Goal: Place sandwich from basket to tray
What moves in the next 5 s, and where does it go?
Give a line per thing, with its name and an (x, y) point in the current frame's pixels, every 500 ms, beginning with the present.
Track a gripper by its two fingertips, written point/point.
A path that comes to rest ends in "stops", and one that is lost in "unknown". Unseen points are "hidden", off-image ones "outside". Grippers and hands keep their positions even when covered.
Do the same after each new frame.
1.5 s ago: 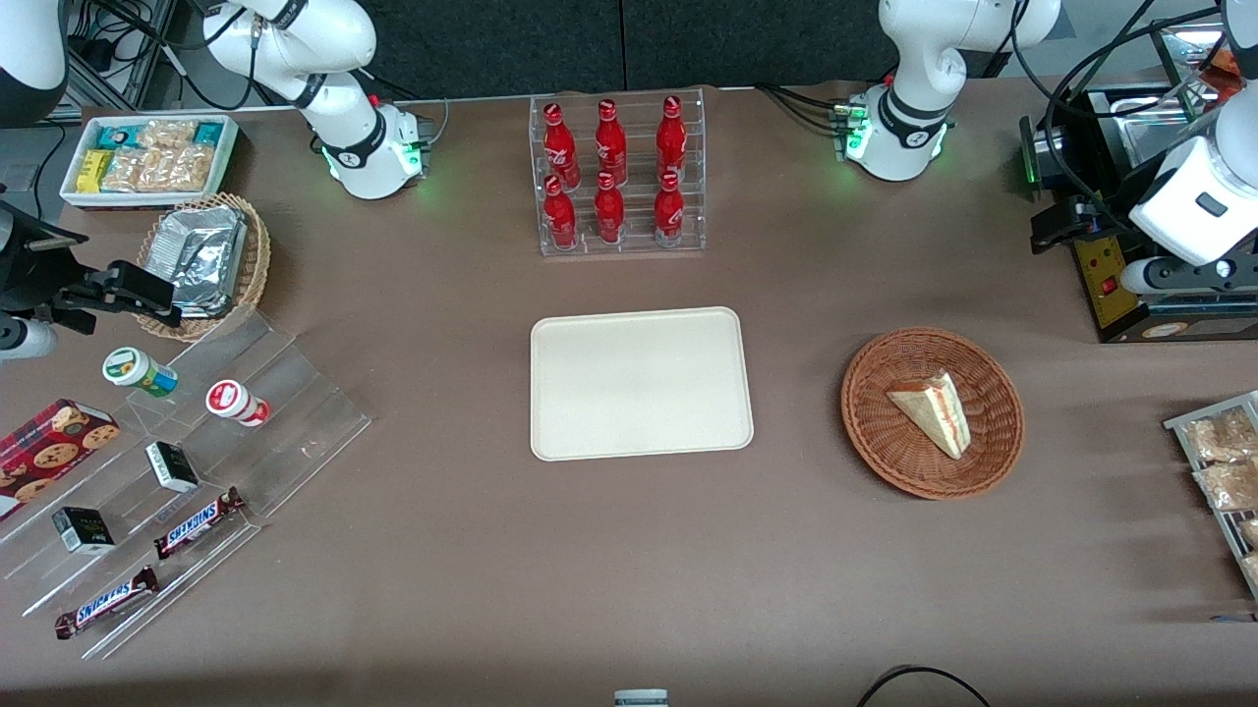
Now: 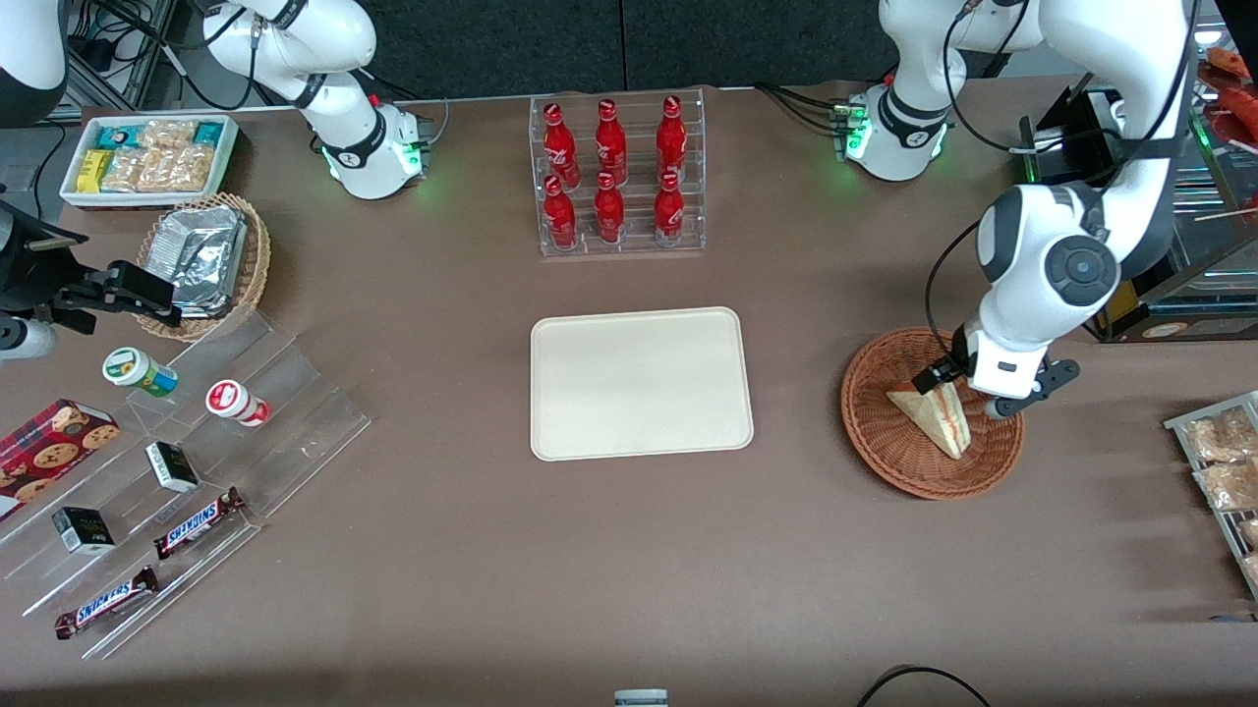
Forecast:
triangular sandwich: (936, 410) (936, 411) (937, 414) (889, 403) (842, 391) (743, 397) (678, 409) (649, 410) (632, 403) stops
gripper: (924, 387)/(970, 360) (911, 399)/(954, 370) (916, 399)/(940, 382) (931, 385)/(942, 378) (871, 351)/(880, 348) (728, 351)/(737, 350) (664, 370)/(673, 368) (641, 376)/(650, 375) (627, 368)/(636, 367) (608, 369)/(652, 366) (663, 347)/(725, 334)

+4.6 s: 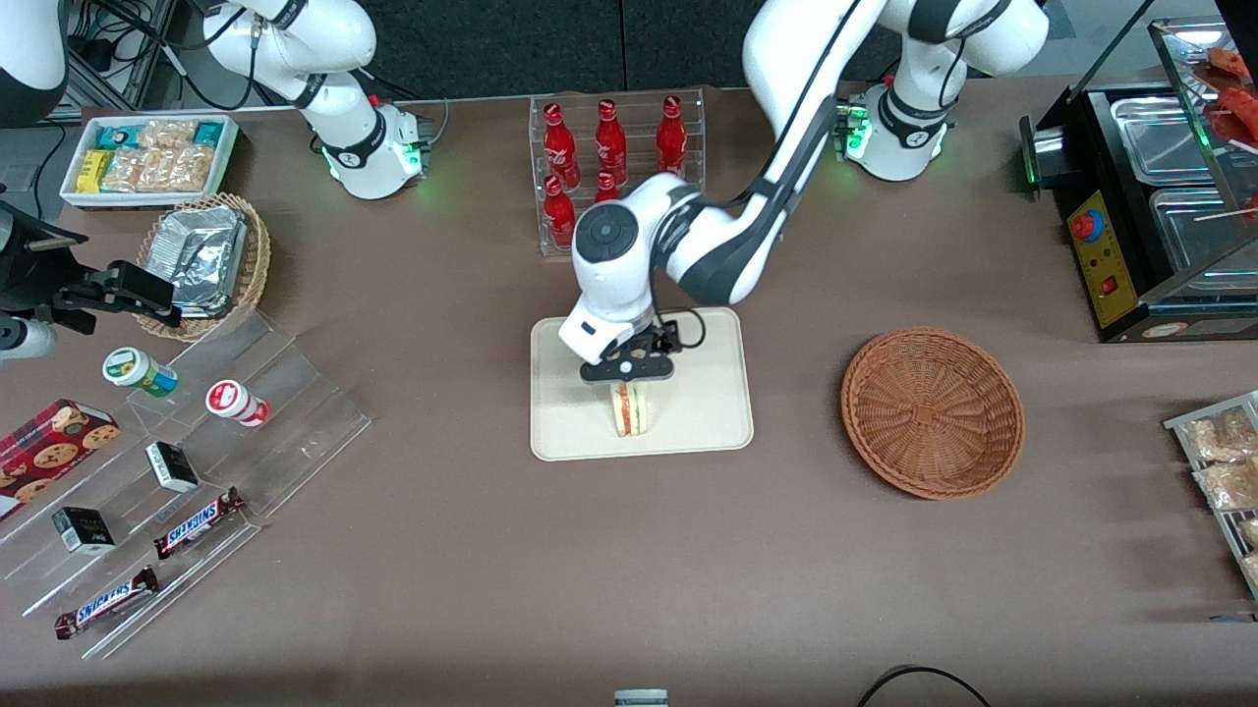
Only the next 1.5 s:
gripper: (608, 365)/(660, 360) (686, 345)/(750, 329) (882, 302)/(956, 282) (1046, 247)/(1127, 237)

